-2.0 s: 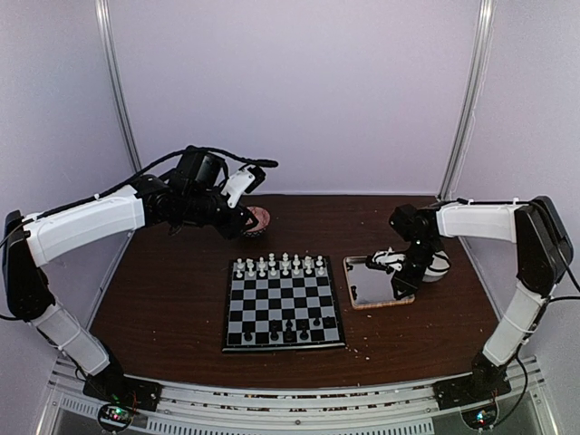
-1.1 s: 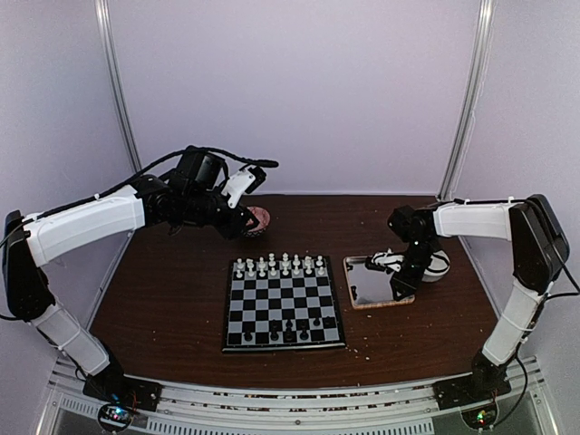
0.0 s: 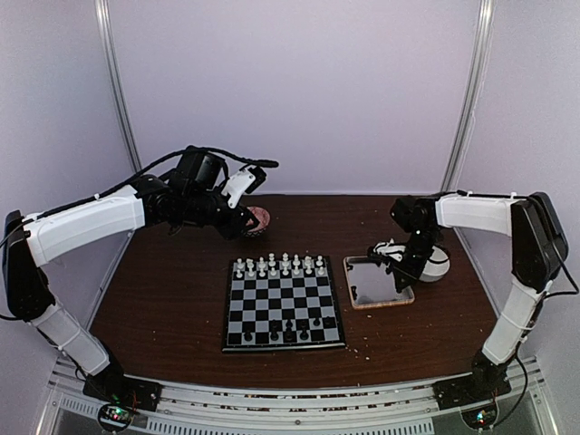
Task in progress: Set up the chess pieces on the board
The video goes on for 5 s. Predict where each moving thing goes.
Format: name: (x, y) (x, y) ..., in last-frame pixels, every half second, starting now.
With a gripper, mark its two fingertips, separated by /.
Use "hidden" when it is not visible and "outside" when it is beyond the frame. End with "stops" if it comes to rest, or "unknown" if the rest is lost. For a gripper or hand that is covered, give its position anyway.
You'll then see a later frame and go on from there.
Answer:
black pawn: (399, 289) (349, 271) (302, 294) (300, 309) (301, 311) (301, 311) (301, 311) (301, 310) (296, 310) (276, 312) (263, 320)
robot's left gripper: (248, 215)/(257, 224) (240, 209)/(250, 218) (234, 201)/(244, 209) (232, 200)/(243, 208) (237, 205)/(247, 213) (290, 281)/(293, 291) (298, 297)/(301, 307) (299, 305)/(302, 313) (302, 309)/(302, 309) (278, 307)/(278, 308) (263, 319)/(263, 320)
robot's right gripper: (398, 288)/(399, 286) (347, 268)/(348, 267) (301, 296)/(301, 294) (299, 310)/(299, 307) (319, 290)/(320, 282) (377, 252)/(381, 244) (374, 250)/(377, 242) (374, 250)/(377, 242) (373, 252)/(377, 244) (372, 255)/(375, 247) (370, 259)/(373, 252)

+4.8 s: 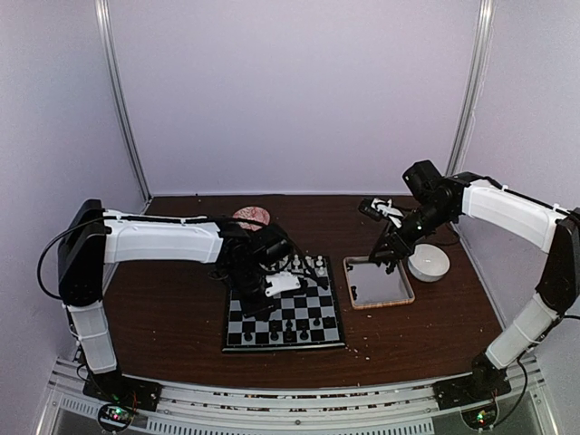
robot's left gripper: (266, 317)/(266, 318) (261, 321)/(261, 322) (262, 323)/(262, 324) (260, 322)/(262, 327) (259, 291)/(262, 299) (232, 216)/(241, 223) stops
robot's right gripper: (371, 258)/(374, 251) (369, 262)/(372, 255) (368, 264)/(370, 257) (368, 265)/(371, 258) (369, 264)/(372, 257) (370, 274)/(374, 267) (375, 255)/(380, 247) (375, 258)/(379, 251) (377, 261)/(382, 254) (379, 266)/(383, 259) (380, 269)/(384, 262)

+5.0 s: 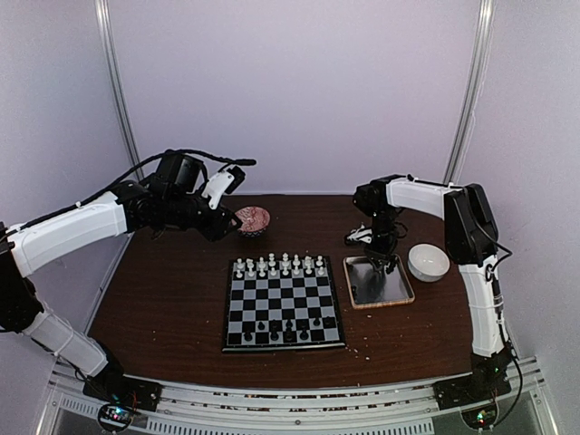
black bishop: (377, 262) (376, 262) (376, 263) (375, 263) (374, 267) (380, 283) (380, 284) (382, 283) (383, 283) (369, 264) (352, 267)
robot's left gripper: (231, 217)/(240, 225) (233, 218)/(242, 226) (228, 210)/(238, 217) (228, 209)/(237, 216) (227, 210)/(237, 217) (231, 216)/(240, 223) (234, 220)/(243, 227) (234, 220)/(243, 227) (235, 221)/(244, 228) (276, 232)/(282, 236) (329, 262)/(333, 264)
robot's right gripper: (380, 269)/(384, 262) (374, 262)/(379, 256) (375, 266)/(379, 260) (374, 266)/(377, 261) (376, 269)/(378, 264) (382, 286)/(384, 282) (377, 287)/(381, 279) (383, 286)/(388, 278) (385, 285)/(387, 280) (367, 265)/(369, 260) (353, 271)/(354, 266)

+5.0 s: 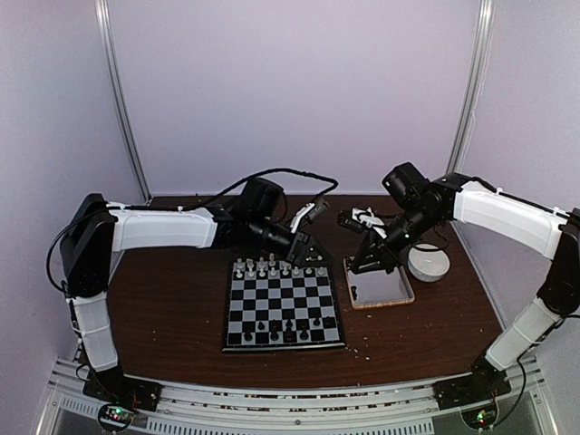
black bishop: (352, 267) (349, 269) (348, 271) (347, 272) (347, 272) (342, 272) (306, 269) (257, 306) (258, 328) (261, 335) (262, 336)
robot's left gripper: (329, 262)/(333, 264) (338, 265)/(342, 265) (344, 268)/(345, 268) (345, 269)/(346, 269) (345, 270)/(345, 270) (342, 271)/(343, 271) (305, 260)/(305, 260) (258, 302)/(259, 304) (263, 328)/(263, 330) (262, 333)/(263, 335) (265, 333)/(265, 335)
robot's right gripper: (353, 271)/(354, 266) (349, 276)/(349, 271) (347, 279)/(347, 274) (346, 280)/(346, 274) (346, 280)/(347, 274) (349, 283)/(348, 270) (373, 279)/(373, 268) (371, 285)/(372, 275) stops

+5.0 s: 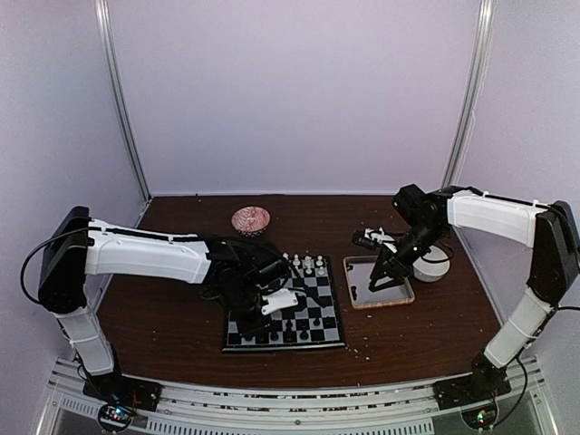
robot's left gripper: (265, 333)/(265, 335) (265, 334)/(265, 335) (264, 331)/(265, 336) (258, 317)/(260, 325) (269, 279)/(275, 289) (287, 267)/(294, 276) (285, 274)/(292, 283) stops
robot's right gripper: (371, 289)/(372, 279) (371, 290)/(373, 280) (371, 290)/(373, 280) (372, 287)/(374, 277) (389, 268)/(392, 257) (394, 270)/(393, 256) (390, 268)/(387, 255) (393, 272)/(390, 261) (400, 275)/(397, 265) stops

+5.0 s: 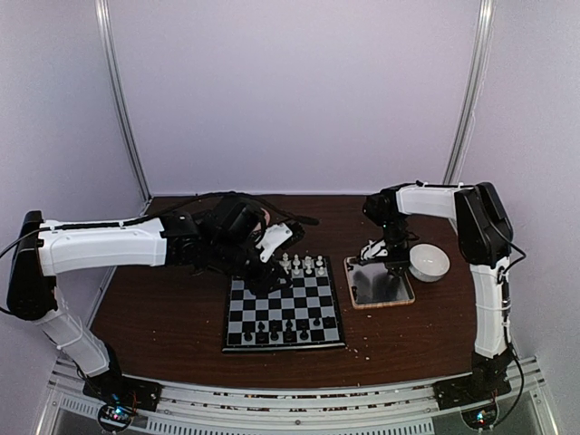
black chess piece: (394, 272) (395, 270) (387, 261) (363, 265) (357, 270) (356, 271) (356, 272) (355, 270) (350, 266) (329, 266) (326, 305)
robot's left gripper: (282, 275)/(290, 284) (282, 277)/(289, 286) (286, 275)/(292, 285) (332, 257)/(334, 270) (349, 250)/(349, 266) (352, 265)/(350, 277) (352, 267)/(351, 274) (354, 267)/(354, 269) (348, 262)/(348, 263) (331, 258)/(331, 260) (330, 305)/(330, 307)
robot's right gripper: (400, 274)/(399, 266) (399, 271)/(399, 267) (387, 259)/(388, 255) (361, 266)/(360, 262) (358, 273)/(356, 270) (358, 277)/(355, 273) (356, 279)/(354, 275) (357, 278)/(354, 274) (377, 279)/(367, 260) (385, 265)/(395, 245) (386, 261)/(403, 240)

